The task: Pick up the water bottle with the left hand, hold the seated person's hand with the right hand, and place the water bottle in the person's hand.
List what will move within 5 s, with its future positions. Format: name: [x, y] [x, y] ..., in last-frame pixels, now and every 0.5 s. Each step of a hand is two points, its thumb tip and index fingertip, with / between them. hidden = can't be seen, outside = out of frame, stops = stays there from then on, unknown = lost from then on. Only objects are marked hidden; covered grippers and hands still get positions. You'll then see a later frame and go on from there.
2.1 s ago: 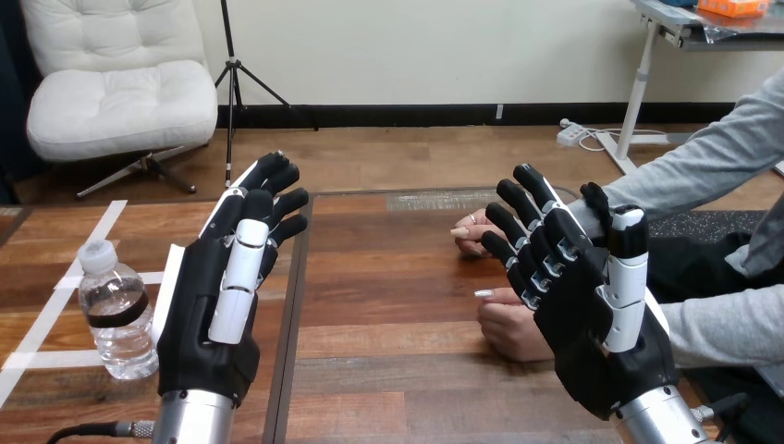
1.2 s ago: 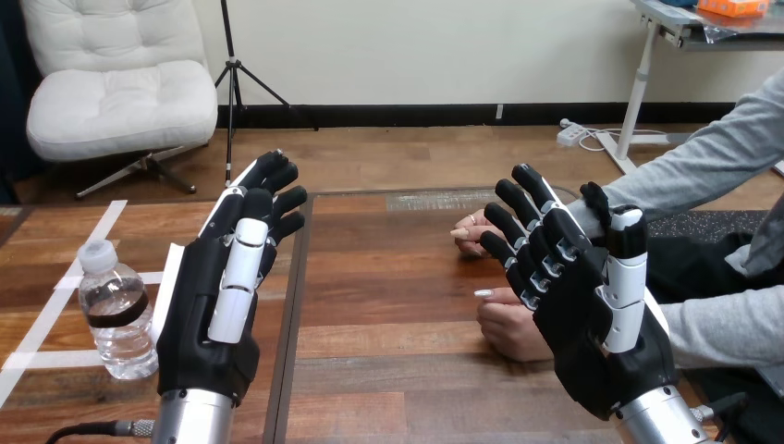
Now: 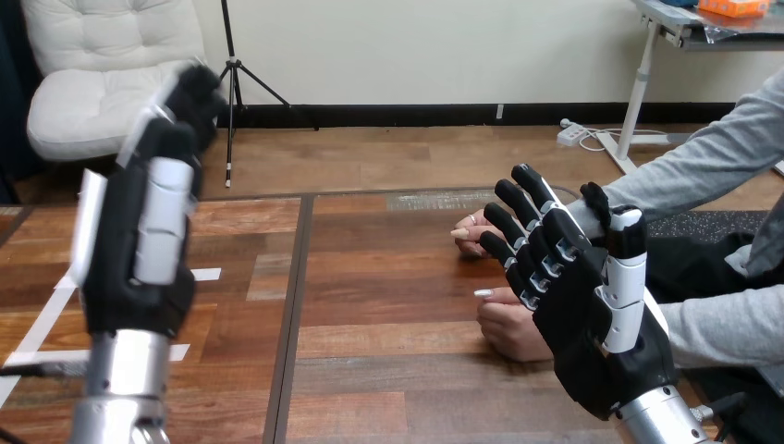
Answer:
left robot hand: [175, 126]/[198, 70] [111, 87]/[137, 20] [47, 65]/[73, 1] [2, 61]/[27, 0] outside outside outside [45, 185]/[0, 153] [78, 209]/[0, 172] [105, 226]/[0, 188] [132, 246]/[2, 201]

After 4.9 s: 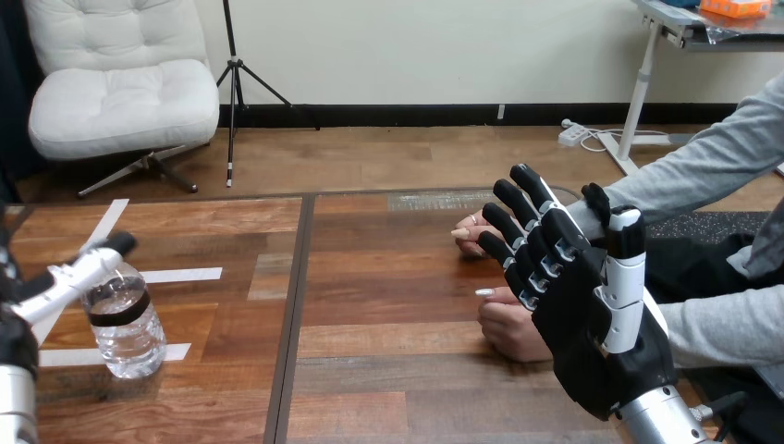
left robot hand: [127, 240]/[0, 200] [151, 267]/[11, 204] [152, 300]/[21, 245] [151, 311]/[24, 260] [147, 309]/[21, 260] [148, 303]/[26, 257] [158, 304]/[41, 262] [171, 304]/[63, 264] [179, 298]/[75, 259] [184, 294]/[82, 257] [188, 290]/[89, 254]

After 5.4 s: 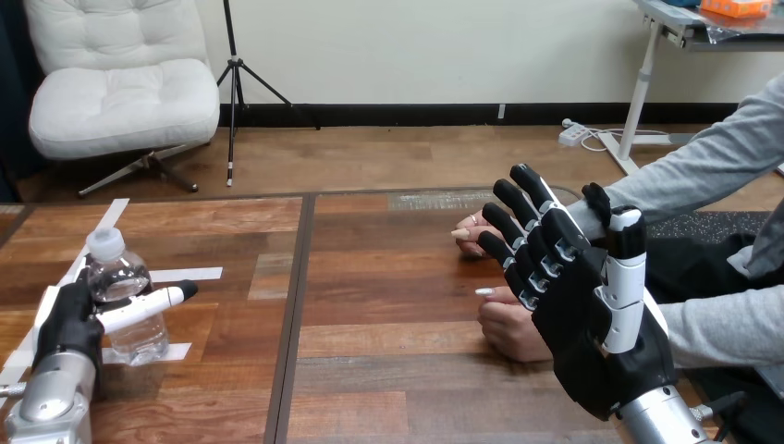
clear plastic water bottle: [125, 299] [124, 297] [122, 294] [118, 293] [115, 294] [115, 298] [116, 298] [114, 298] [113, 293] [118, 280] [124, 272]
left robot hand: [192, 287]/[94, 251] [187, 282]/[91, 252] [181, 277]/[88, 253] [168, 272]/[94, 257] [163, 270]/[104, 262] [166, 273]/[113, 266] [170, 275]/[112, 265] [170, 277]/[104, 264] [171, 274]/[100, 256] [178, 263]/[102, 241] [185, 256]/[106, 231]
right robot hand: [627, 211]/[517, 169] [627, 211]/[517, 169] [627, 211]/[517, 169] [627, 211]/[516, 169] [627, 211]/[516, 169] [627, 211]/[516, 169] [627, 211]/[516, 169] [627, 211]/[516, 169] [620, 214]/[513, 173] [601, 223]/[506, 181] [584, 232]/[502, 190]

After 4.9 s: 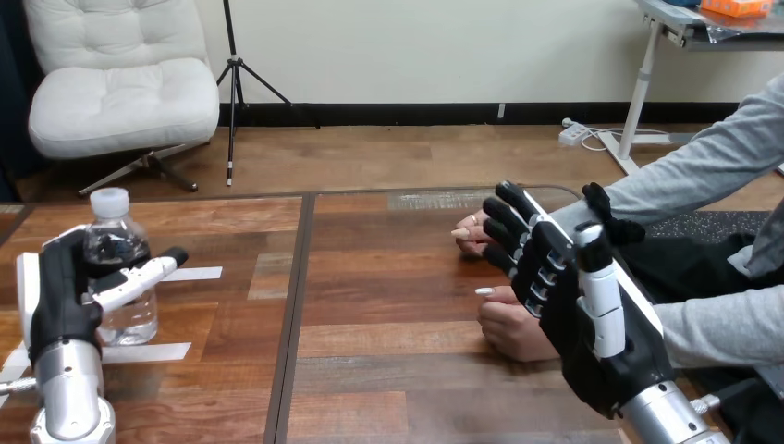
clear plastic water bottle: [121, 270] [134, 279] [146, 289] [155, 292] [161, 282] [165, 266] [164, 255] [162, 243] [162, 235] stops
left robot hand: [183, 254]/[104, 229] [196, 262]/[116, 237] [210, 271]/[128, 244] [220, 274]/[136, 247] [227, 265]/[141, 234] [232, 252]/[144, 217] [232, 241]/[141, 204] [232, 229]/[137, 191] [232, 222]/[135, 183] stops
right robot hand: [587, 229]/[501, 188] [573, 241]/[508, 201] [559, 252]/[514, 214] [554, 260]/[528, 221] [565, 259]/[550, 211] [570, 254]/[563, 194] [567, 252]/[569, 180] [561, 268]/[567, 188] [552, 304]/[557, 216] [551, 330]/[550, 240] [558, 334]/[552, 242]

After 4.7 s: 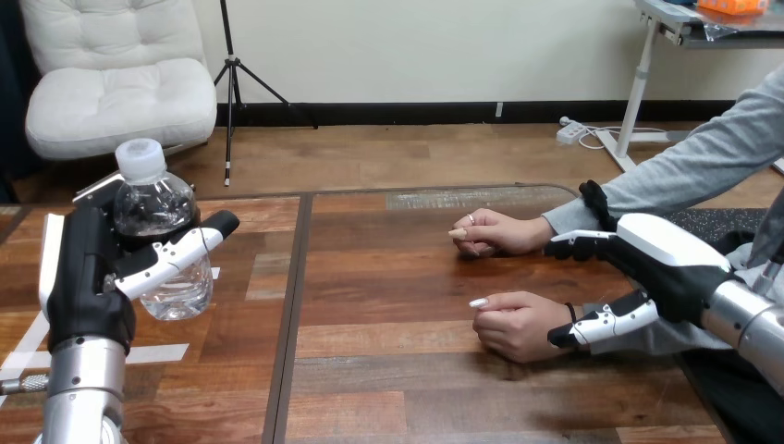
left robot hand: [233, 220]/[135, 180] [234, 217]/[135, 177] [235, 210]/[132, 166] [234, 209]/[130, 166] [233, 209]/[129, 166] stops
right robot hand: [551, 337]/[548, 245] [562, 331]/[555, 240] [579, 350]/[565, 251] [590, 366]/[568, 272] [599, 377]/[572, 285] [604, 377]/[577, 287] [606, 377]/[581, 289] [606, 378]/[584, 291] [605, 378]/[586, 293] [603, 377]/[589, 294] [597, 374]/[586, 292]

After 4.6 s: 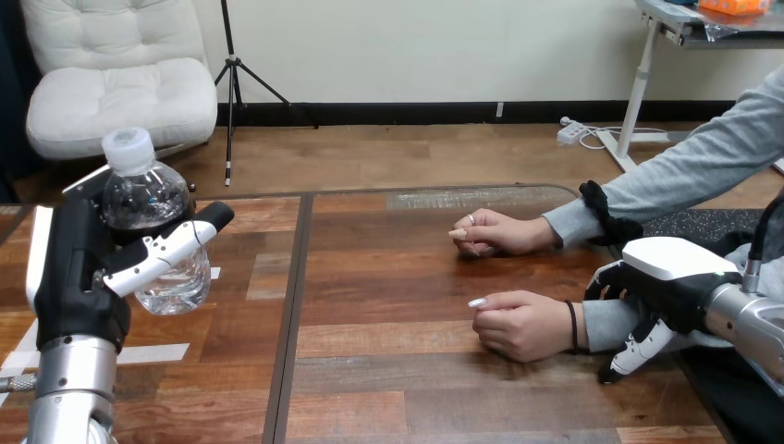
right robot hand: [603, 377]/[589, 294] [596, 373]/[585, 292] [591, 370]/[582, 289] [593, 369]/[583, 285] [593, 365]/[582, 283] [594, 362]/[581, 280] [594, 358]/[580, 278] [592, 354]/[580, 277] [590, 346]/[578, 274] [587, 337]/[577, 269] [586, 333]/[577, 266]
human hand (nearer, with thin wristband) on the right: [472, 303]/[477, 319] [466, 306]/[473, 321] [459, 310]/[470, 323] [454, 315]/[466, 326] [453, 316]/[465, 327] [451, 317]/[464, 327] [449, 315]/[462, 326] [449, 302]/[456, 318] [448, 291]/[448, 309] [447, 283]/[440, 300] [448, 280]/[435, 296]

